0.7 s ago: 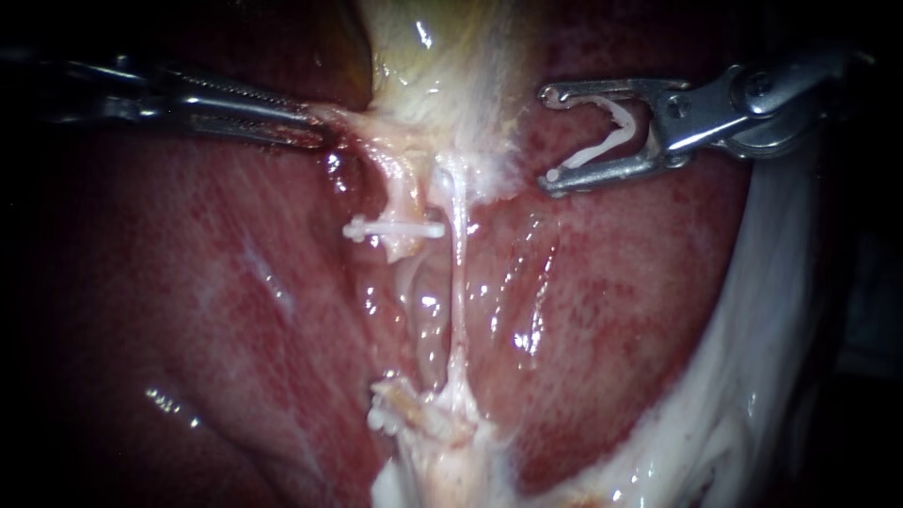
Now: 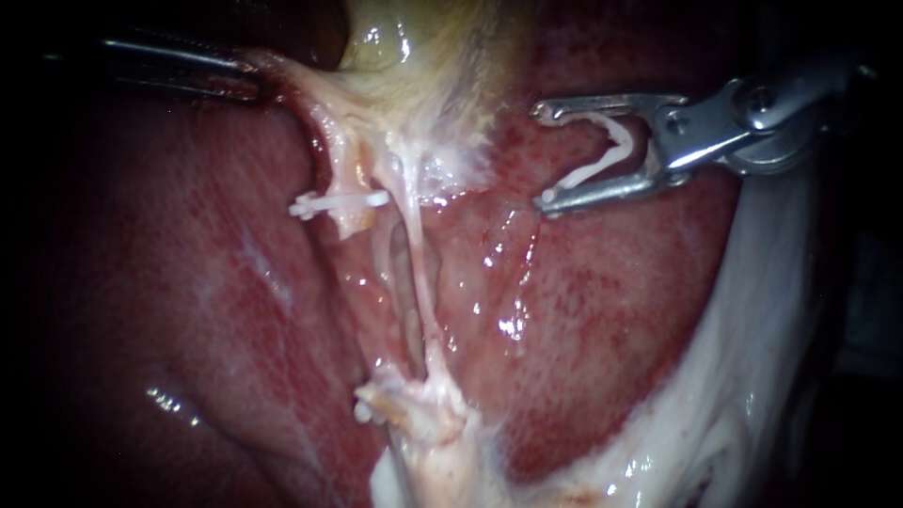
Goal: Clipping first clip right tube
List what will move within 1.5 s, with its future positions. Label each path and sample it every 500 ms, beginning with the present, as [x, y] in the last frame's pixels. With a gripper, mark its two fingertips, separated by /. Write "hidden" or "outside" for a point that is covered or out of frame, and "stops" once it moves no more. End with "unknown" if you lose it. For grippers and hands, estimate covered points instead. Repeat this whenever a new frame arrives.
white surgical clip: [587, 152] [505, 298] [469, 330] [440, 356]
right gripper: [538, 111]/[539, 206] [459, 260]/[457, 347] [420, 298]/[425, 378] [389, 329]/[399, 404]

